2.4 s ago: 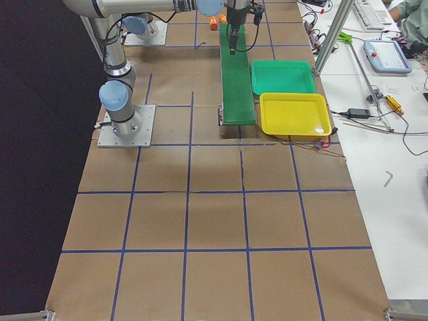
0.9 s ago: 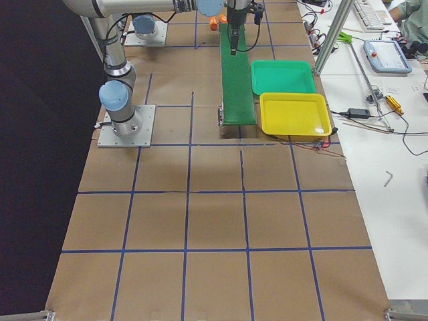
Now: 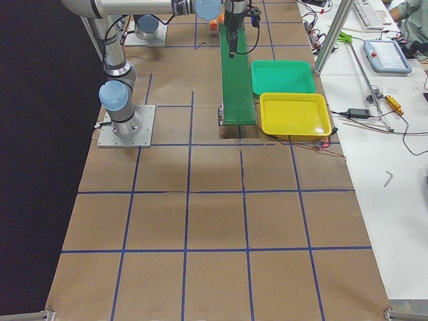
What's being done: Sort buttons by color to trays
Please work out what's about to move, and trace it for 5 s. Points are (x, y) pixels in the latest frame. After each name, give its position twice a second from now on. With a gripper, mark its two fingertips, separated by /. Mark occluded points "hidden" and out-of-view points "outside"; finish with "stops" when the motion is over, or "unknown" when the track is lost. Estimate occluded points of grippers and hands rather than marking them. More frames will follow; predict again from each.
robot's left gripper: (219, 5)/(210, 11) (215, 13)/(204, 17) (215, 19)/(203, 20) (215, 23)/(205, 24) (215, 23)/(209, 24) (224, 13)/(217, 14) (230, 16)/(223, 16) (231, 25)/(224, 24) (234, 23)/(223, 22) (233, 10)/(221, 11) (229, 11)/(219, 13)
robot's right gripper: (230, 44)/(231, 57) (228, 45)/(232, 58) (223, 45)/(236, 55) (218, 46)/(236, 51) (224, 47)/(242, 49) (224, 49)/(242, 50) (223, 52)/(241, 53) (221, 55)/(238, 55) (219, 57)/(237, 57) (221, 58)/(239, 58) (228, 55)/(244, 54)

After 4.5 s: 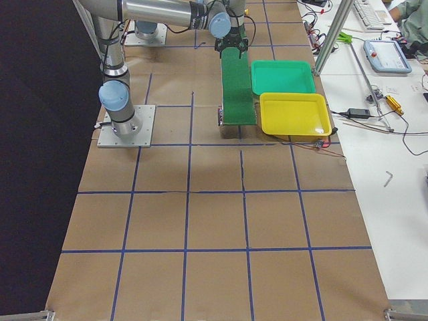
orange cylinder: hidden hidden (231, 47) (231, 51) (232, 57) (232, 63) (232, 69) (233, 75) (234, 82) (235, 89) (235, 97)
orange cylinder: hidden hidden hidden hidden hidden hidden hidden hidden (231, 38) (232, 43) (232, 47)
robot's left gripper: (233, 11)/(221, 11) (229, 11)/(219, 13) (227, 20)/(218, 22) (226, 21)/(221, 23) (230, 14)/(223, 16) (232, 15)/(225, 16) (231, 25)/(223, 24) (236, 20)/(223, 20) (234, 7)/(224, 11) (235, 10)/(229, 16) (233, 14)/(229, 19)
robot's right gripper: (221, 58)/(239, 58) (228, 55)/(244, 54) (229, 50)/(246, 49) (226, 44)/(244, 45) (223, 44)/(242, 45) stops

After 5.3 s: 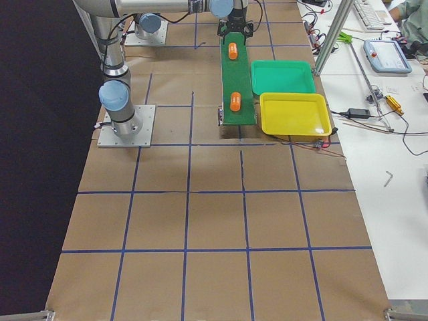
orange cylinder: (235, 102) (236, 109) (237, 117) (234, 134) (232, 148) (232, 148) (231, 148) (231, 148) (231, 148) stops
orange cylinder: (233, 51) (233, 57) (233, 62) (234, 69) (235, 75) (235, 81) (235, 88) (236, 95) (237, 101) (238, 109) (241, 123)
yellow push button: hidden hidden hidden hidden (231, 33) (231, 38) (231, 43) (232, 48) (233, 53) (233, 58) (237, 63)
robot's left gripper: (233, 15)/(230, 18) (235, 11)/(232, 14) (238, 12)/(233, 13) (234, 25)/(228, 25) (239, 20)/(226, 21) (241, 5)/(231, 8) (243, 8)/(234, 11) (239, 15)/(235, 17) (243, 11)/(239, 12) (240, 19)/(235, 19) (238, 27)/(229, 27)
robot's right gripper: (224, 44)/(243, 45) (223, 43)/(242, 44) (223, 43)/(242, 44) (223, 43)/(242, 45) (223, 43)/(242, 45) (223, 44)/(241, 45) (223, 44)/(242, 46) (226, 44)/(243, 45) (228, 50)/(244, 50) (226, 60)/(241, 59) (227, 68)/(241, 68)

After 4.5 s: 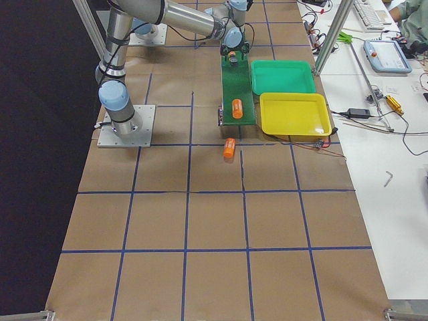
orange cylinder: (237, 108) (241, 123) (245, 137) (249, 148) (253, 148) stops
yellow push button: (233, 58) (237, 63) (241, 67) (248, 75) (264, 94) (278, 111) (278, 113) stops
yellow push button: hidden hidden hidden hidden hidden (236, 55) (237, 61) (238, 67) (238, 73) (239, 79) (240, 85)
robot's left gripper: (240, 18)/(235, 19) (238, 27)/(229, 27) (238, 20)/(228, 20) (237, 3)/(228, 6) outside/(234, 3) (240, 2)/(237, 6) (239, 4)/(236, 9) (236, 7)/(234, 10) (237, 6)/(235, 9) (243, 4)/(239, 6) (241, 11)/(235, 12)
robot's right gripper: (226, 60)/(241, 59) (226, 68)/(241, 68) (232, 74)/(239, 74) (245, 78)/(253, 78) (268, 103)/(276, 102) (275, 112)/(285, 111) (267, 92)/(286, 90) (245, 65)/(264, 65) (226, 62)/(243, 63) (228, 77)/(244, 77) (228, 85)/(245, 84)

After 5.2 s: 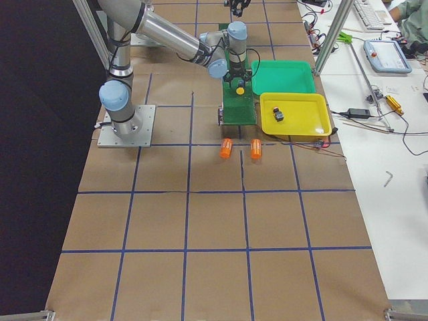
yellow push button: (240, 88) (246, 91) (259, 96) (277, 102) (294, 108) (303, 111) stops
green push button: (237, 11) (233, 20) hidden hidden hidden hidden hidden (231, 58) (231, 63) (232, 69) (243, 70)
robot's left gripper: (238, 16)/(232, 16) (233, 25)/(226, 24) (234, 29)/(224, 27) (238, 9)/(226, 10) outside/(226, 2) outside/(231, 3) (234, 3)/(231, 7) (233, 3)/(231, 5) outside/(237, 0) (242, 16)/(238, 16) (237, 29)/(232, 28)
robot's right gripper: (230, 86)/(245, 86) (240, 94)/(246, 93) (263, 92)/(270, 90) (289, 103)/(295, 100) (287, 101)/(301, 96) (262, 72)/(280, 70) (236, 60)/(253, 60) (230, 56)/(247, 56) (225, 59)/(241, 59) (224, 70)/(240, 68) (228, 80)/(239, 79)

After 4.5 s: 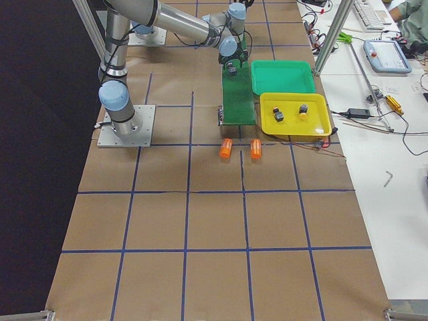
green push button: (231, 69) (243, 70) (254, 71) (263, 72) (262, 76) stops
green push button: hidden hidden hidden hidden hidden (231, 50) (232, 56) (232, 61) (233, 67) (234, 73) (241, 75)
robot's left gripper: (243, 15)/(238, 15) (238, 28)/(232, 28) (240, 29)/(228, 28) (241, 12)/(229, 14) outside outside outside outside outside outside outside
robot's right gripper: (224, 69)/(240, 68) (228, 80)/(239, 79) (241, 79)/(248, 78) (262, 75)/(270, 74) (264, 75)/(271, 74) (254, 60)/(271, 60) (233, 50)/(251, 53) (226, 50)/(242, 53) (224, 64)/(240, 64) (225, 75)/(240, 75) (231, 84)/(240, 84)

